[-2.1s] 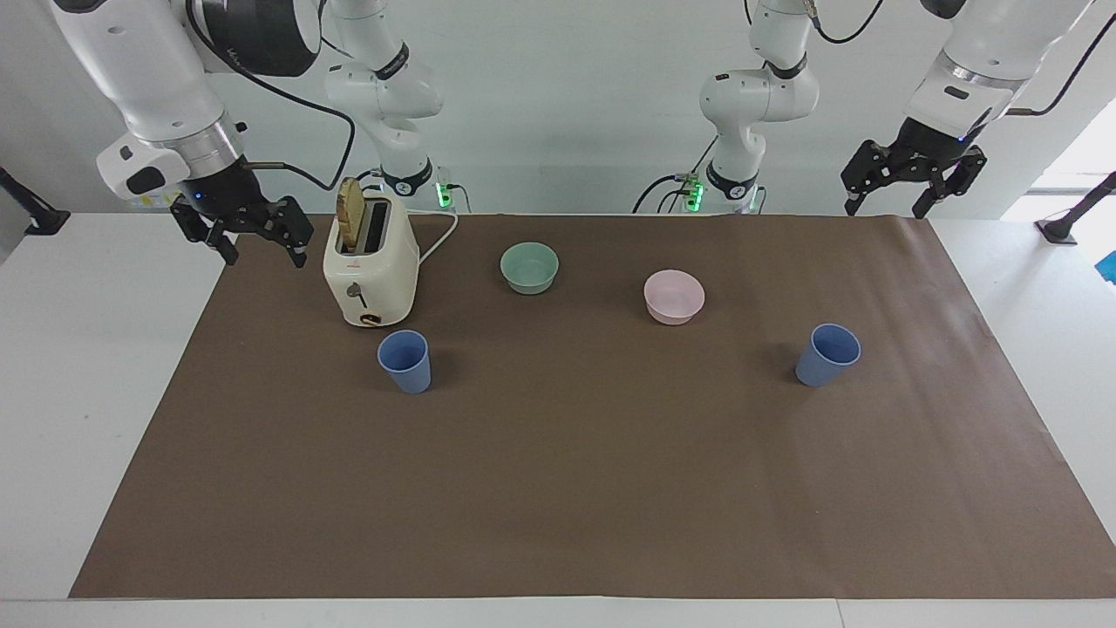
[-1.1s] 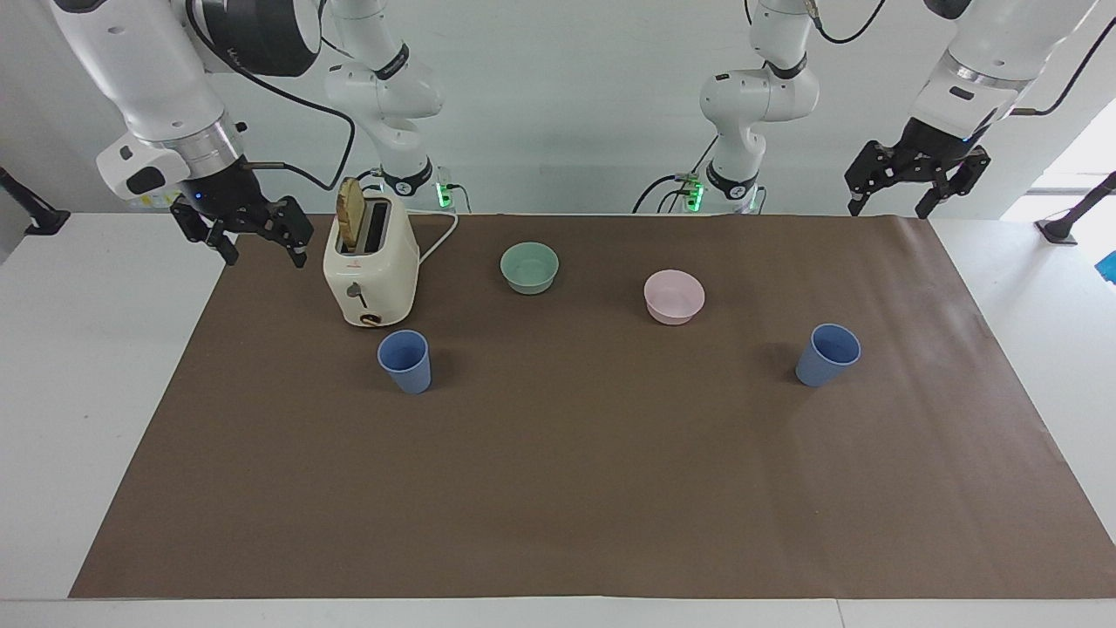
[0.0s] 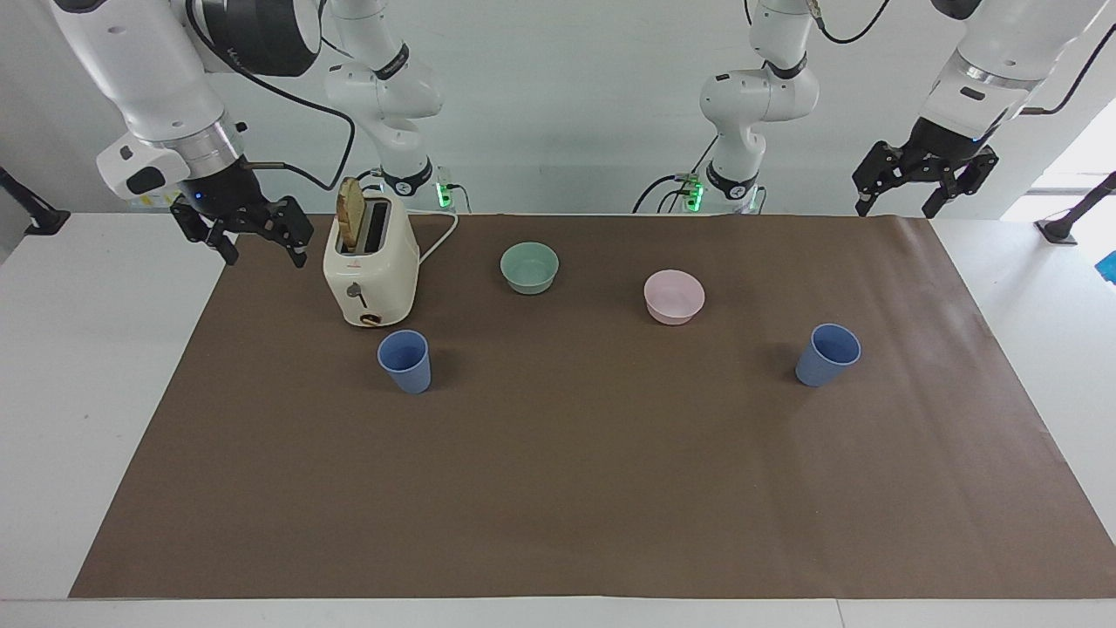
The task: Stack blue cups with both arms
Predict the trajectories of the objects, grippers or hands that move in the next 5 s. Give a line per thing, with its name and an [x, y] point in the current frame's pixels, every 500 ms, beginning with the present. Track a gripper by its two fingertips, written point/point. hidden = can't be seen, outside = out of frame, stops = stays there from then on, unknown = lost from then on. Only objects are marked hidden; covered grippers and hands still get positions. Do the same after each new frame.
blue cup: [828, 354] [828, 354] [828, 354] [828, 354] [828, 354] [828, 354] [828, 354] [828, 354] [828, 354] [820, 354] [761, 353]
robot's left gripper: [865, 211]/[927, 212] [865, 211]/[927, 212] [865, 211]/[927, 212] [854, 216]/[915, 218] [897, 284]/[954, 283] [877, 326]/[928, 324] [851, 344]/[899, 343] [843, 345]/[889, 343] [853, 349]/[865, 348] [866, 345]/[868, 345] [764, 339]/[766, 338]

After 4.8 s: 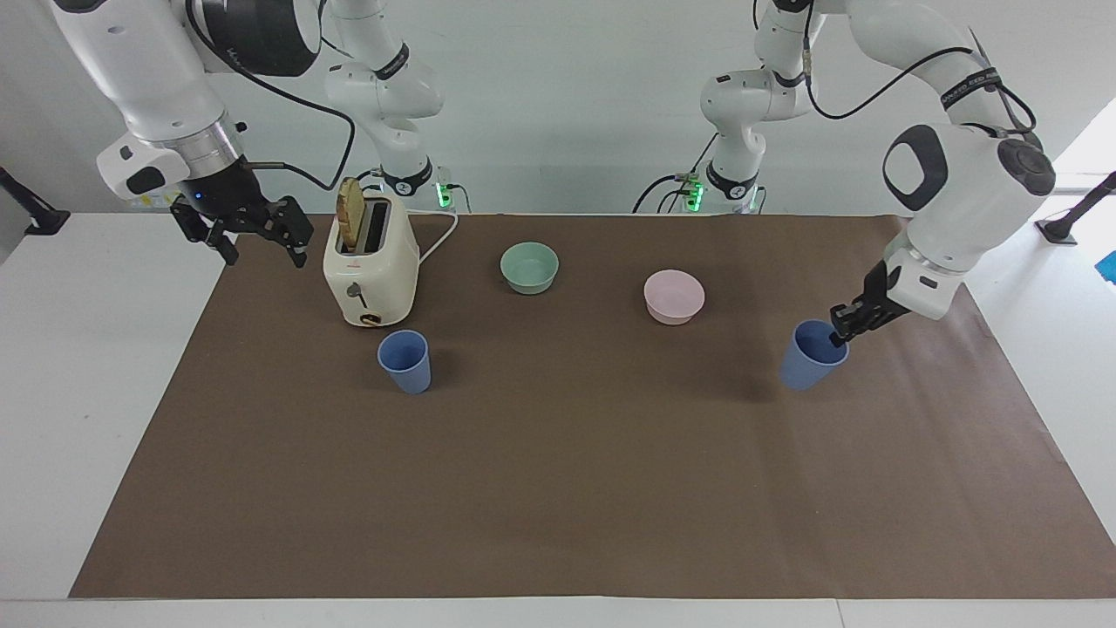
blue cup: [813, 354] [709, 352] [636, 353] [618, 356] stops
robot's left gripper: [837, 343]/[839, 342] [715, 336]/[717, 336] [654, 343]/[656, 343] [639, 348]/[641, 347] [638, 349]/[640, 348] [636, 349]/[638, 349] [627, 353]/[659, 345] [704, 344]/[751, 335] [795, 309]/[848, 309] [835, 256]/[894, 258] [853, 222]/[914, 224]
robot's right gripper: [236, 260]/[299, 263] [236, 260]/[299, 263] [236, 260]/[299, 263] [235, 260]/[299, 263] [234, 260]/[298, 263] [232, 260]/[295, 263] [234, 260]/[297, 263] [277, 312]/[335, 312] [324, 355]/[377, 353] [340, 360]/[390, 354] [347, 361]/[394, 354]

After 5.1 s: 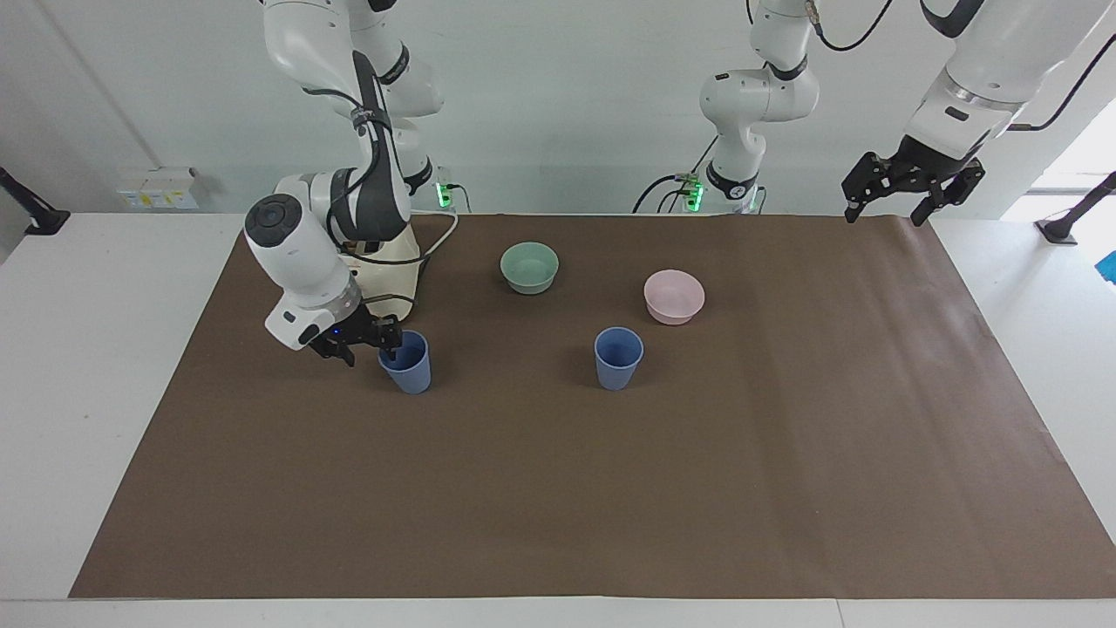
blue cup: [405, 361] [401, 361] [417, 358] [498, 335] [585, 302] [614, 304] [622, 309] [616, 316] [616, 321] [616, 327] [614, 344]
robot's right gripper: [352, 362]/[392, 356] [376, 361]/[379, 361] [388, 359]/[391, 358] [471, 329]/[474, 329] [559, 292]/[562, 292] [599, 297]/[602, 297] [595, 303]/[598, 303] [590, 310]/[592, 310] [590, 315]/[593, 315] [588, 321]/[591, 321] [588, 340]/[590, 340]

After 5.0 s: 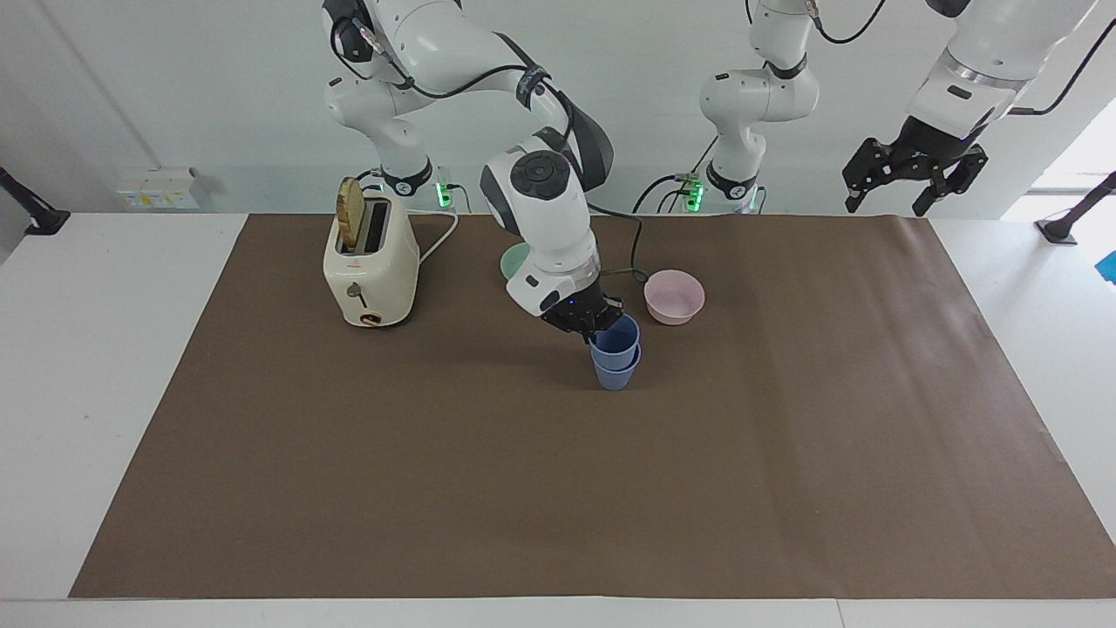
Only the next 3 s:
robot's right gripper: [588, 341]/[590, 341] [571, 339]/[609, 337] [556, 338]/[607, 337] [464, 349]/[518, 347] [366, 326]/[424, 328] [300, 276]/[360, 281] [260, 246]/[322, 251]

